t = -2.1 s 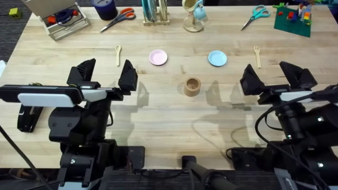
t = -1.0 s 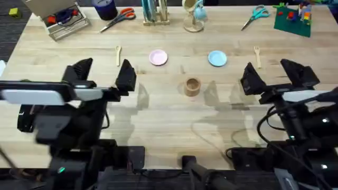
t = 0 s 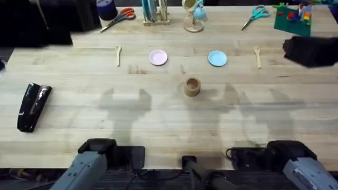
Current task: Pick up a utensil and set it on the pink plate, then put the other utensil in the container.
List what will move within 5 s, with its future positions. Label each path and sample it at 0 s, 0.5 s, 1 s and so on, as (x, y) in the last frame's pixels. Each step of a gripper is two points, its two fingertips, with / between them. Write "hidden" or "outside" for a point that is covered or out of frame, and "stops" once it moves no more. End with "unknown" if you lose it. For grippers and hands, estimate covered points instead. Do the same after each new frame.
robot's left gripper: (33, 12)/(86, 13) outside outside (49, 9)/(89, 10) (80, 26)/(107, 25) (99, 39)/(120, 37) (113, 50)/(133, 50) (113, 51)/(132, 50) (112, 53)/(132, 53) (115, 54)/(128, 53) (122, 54)/(122, 54)
robot's right gripper: (289, 41)/(332, 38) (296, 31)/outside (290, 31)/(332, 30) stops

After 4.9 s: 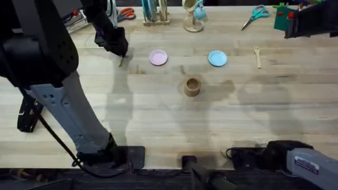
wooden spoon: (123, 56) (121, 47) (138, 44) (150, 40) (153, 48) (156, 54) stops
robot's left gripper: (122, 54)/(122, 54) (121, 44)/(121, 44) (139, 40)/(139, 40) (151, 34)/(151, 34) (155, 45)/(155, 45) (157, 51)/(157, 51) (156, 53)/(160, 54) (154, 52)/(162, 54) (143, 36)/(163, 42) (124, 19)/(155, 31) (95, 25)/(136, 43)

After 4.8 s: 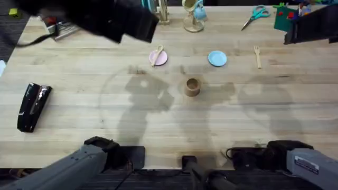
robot's left gripper: (106, 13)/(145, 29) (97, 36)/(135, 60) (112, 52)/(146, 85) (125, 62)/(155, 94) (125, 73)/(153, 106) stops
robot's right gripper: (289, 38)/(331, 37) (289, 38)/(331, 37) (289, 38)/(331, 37) (291, 40)/(334, 39) (289, 44)/(328, 47) (265, 43)/(293, 47) (256, 45)/(280, 48) (248, 50)/(270, 53) (247, 51)/(268, 54) (247, 53)/(268, 56) (247, 53)/(268, 57)

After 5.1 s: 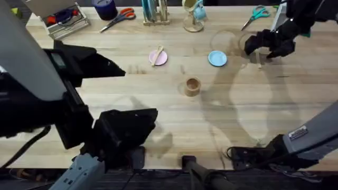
wooden fork: (258, 56) (259, 58) (274, 43) (277, 19) (270, 5) (258, 3) (243, 10) (225, 22) (216, 34) (211, 47) (202, 60)
robot's right gripper: (249, 54)/(266, 57) (259, 57)/(259, 57) (274, 40)/(274, 40) (287, 5)/(287, 5) outside outside outside (225, 24)/(225, 24) (219, 31)/(219, 31) (214, 47)/(214, 47) (204, 62)/(204, 62)

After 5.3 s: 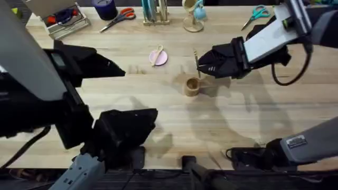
wooden fork: (197, 64) (195, 69) (191, 72) (190, 74) (189, 79) (188, 84) stops
robot's right gripper: (199, 65)/(199, 65) (197, 68)/(197, 67) (193, 71)/(193, 71) (192, 74)/(192, 74) (192, 78)/(191, 71) (195, 82)/(190, 66) (200, 61)/(192, 42) (206, 35)/(199, 21) (215, 22)/(219, 15) (241, 9)/(262, 0) outside

